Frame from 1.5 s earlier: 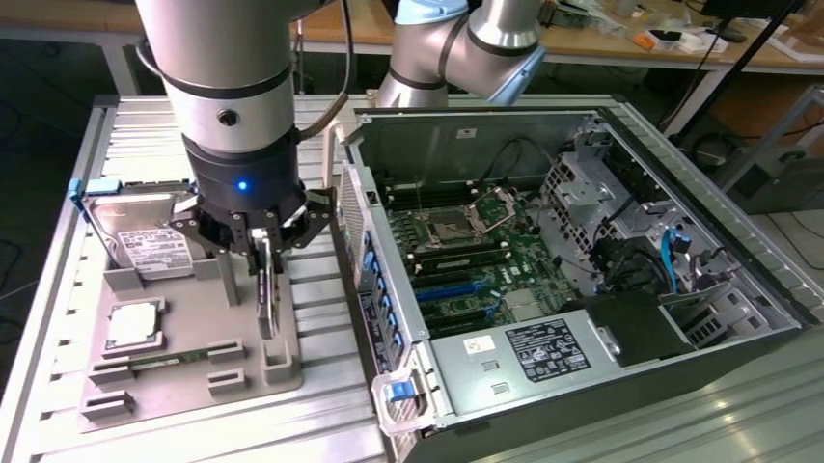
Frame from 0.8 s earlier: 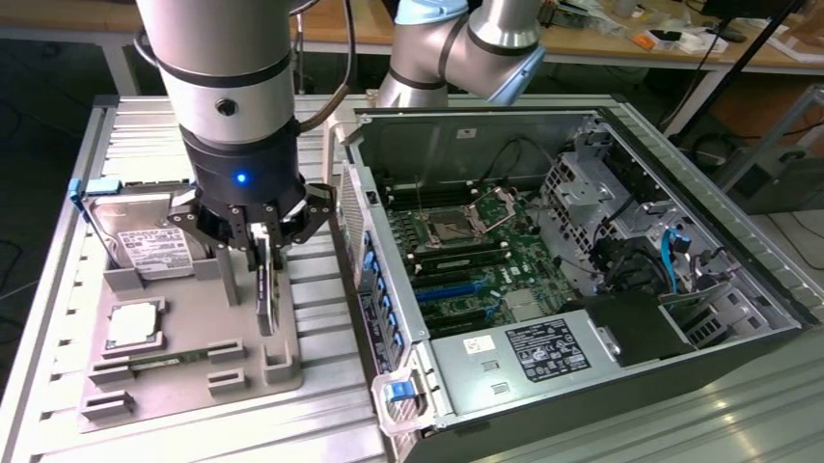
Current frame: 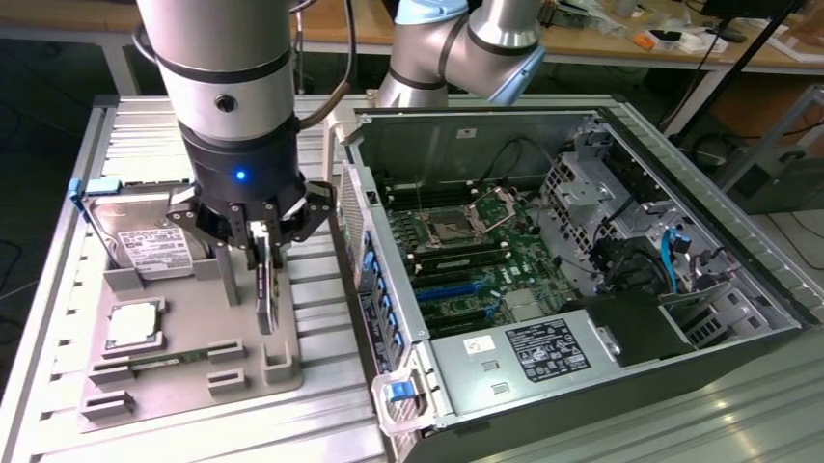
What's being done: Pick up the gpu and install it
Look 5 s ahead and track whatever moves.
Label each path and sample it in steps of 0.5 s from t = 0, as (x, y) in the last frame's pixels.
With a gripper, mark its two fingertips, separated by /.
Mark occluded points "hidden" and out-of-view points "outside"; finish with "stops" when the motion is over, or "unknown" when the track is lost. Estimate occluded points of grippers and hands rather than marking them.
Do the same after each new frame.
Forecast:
graphics card: (265, 280) (265, 277) (264, 274) (263, 271) (263, 268) (262, 263) (261, 259) (260, 254) (260, 249) (259, 245) (259, 240)
black two-finger gripper: (251, 268)/(278, 265) (250, 264)/(278, 262) (250, 261)/(277, 259) (249, 258)/(277, 256) (249, 255)/(277, 253) (247, 251)/(276, 249) (246, 247)/(275, 245) (245, 242)/(275, 241) (244, 238)/(274, 237) (243, 234)/(273, 233) (242, 230)/(273, 229)

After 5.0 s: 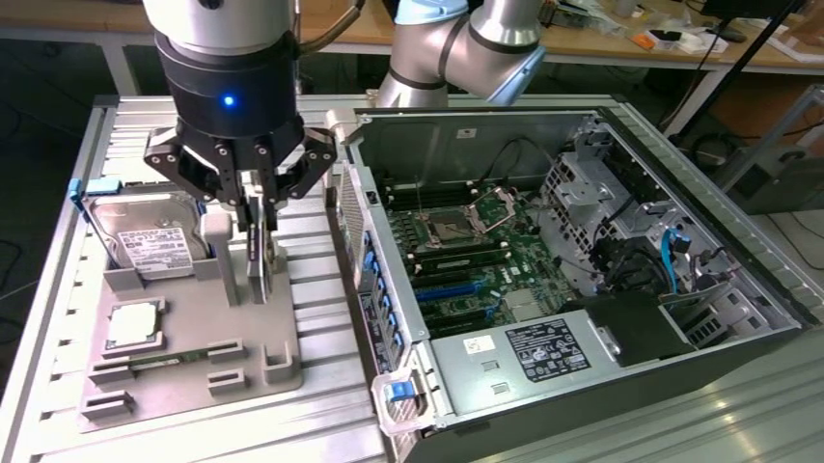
graphics card: (259, 240) (258, 235) (257, 229) (256, 223) (255, 217) (255, 213) (255, 211) (259, 211) (264, 210) (270, 210) (279, 210)
black two-finger gripper: (242, 230)/(273, 229) (241, 225)/(272, 224) (241, 220)/(272, 219) (240, 213)/(271, 212) (239, 209)/(270, 207) (238, 205)/(270, 204) (238, 204)/(269, 202) (243, 203)/(273, 201) (248, 202)/(279, 201) (254, 202)/(285, 201) (264, 201)/(295, 201)

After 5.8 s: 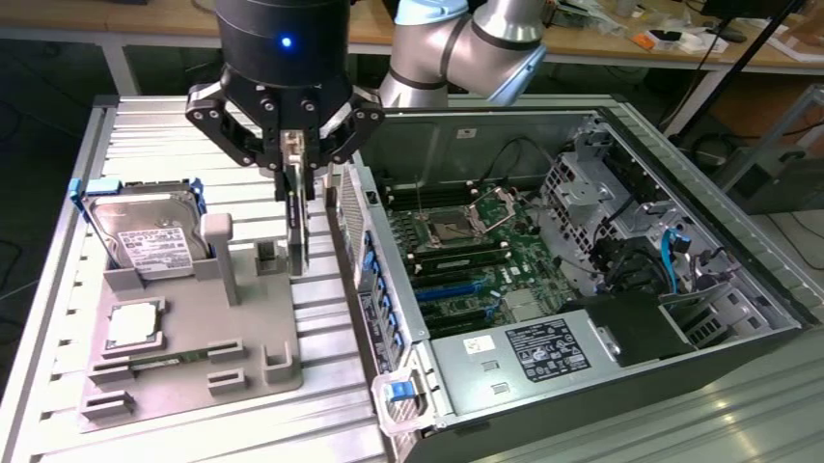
graphics card: (296, 208) (306, 208) (316, 207) (327, 206) (336, 205) (346, 205) (354, 204) (357, 202) (357, 199) (362, 198) (367, 196)
black two-finger gripper: (281, 199)/(310, 199) (290, 199)/(320, 199) (300, 198)/(330, 198) (310, 197)/(340, 197) (319, 196)/(348, 196) (330, 195)/(358, 195) (337, 195)/(364, 195) (340, 193)/(367, 193) (340, 192)/(368, 192) (346, 190)/(374, 190) (351, 188)/(380, 188)

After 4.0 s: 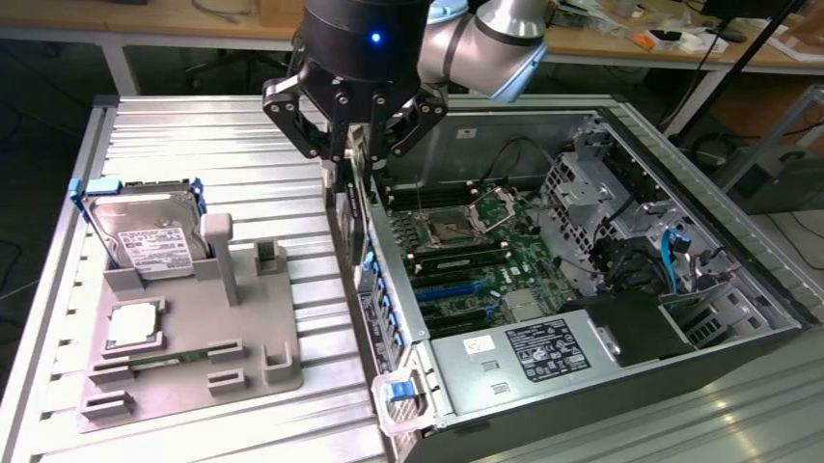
graphics card: (357, 199) (362, 198) (367, 196) (372, 195) (382, 194) (392, 193) (403, 192) (416, 191) (429, 189) (434, 188) (438, 187)
black two-finger gripper: (340, 192)/(368, 192) (346, 190)/(374, 190) (351, 188)/(380, 188) (357, 187)/(385, 187) (366, 186)/(394, 186) (377, 185)/(404, 185) (389, 183)/(415, 184) (403, 182)/(428, 183) (418, 180)/(443, 182) (424, 179)/(448, 180) (428, 179)/(452, 179)

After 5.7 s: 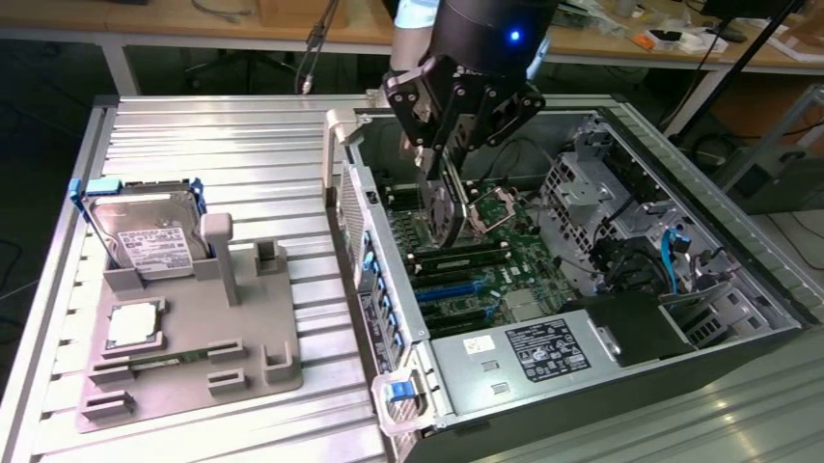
graphics card: (443, 185) (453, 184) (463, 183) (474, 183) (484, 182) (494, 181) (503, 180) (512, 179) (521, 177) (529, 176) (536, 175)
black two-finger gripper: (433, 177)/(457, 177) (443, 177)/(467, 177) (454, 176)/(478, 176) (465, 176)/(488, 176) (476, 175)/(498, 175) (486, 175)/(508, 174) (496, 175)/(517, 173) (505, 174)/(527, 172) (514, 173)/(535, 172) (522, 172)/(544, 171) (530, 172)/(551, 170)

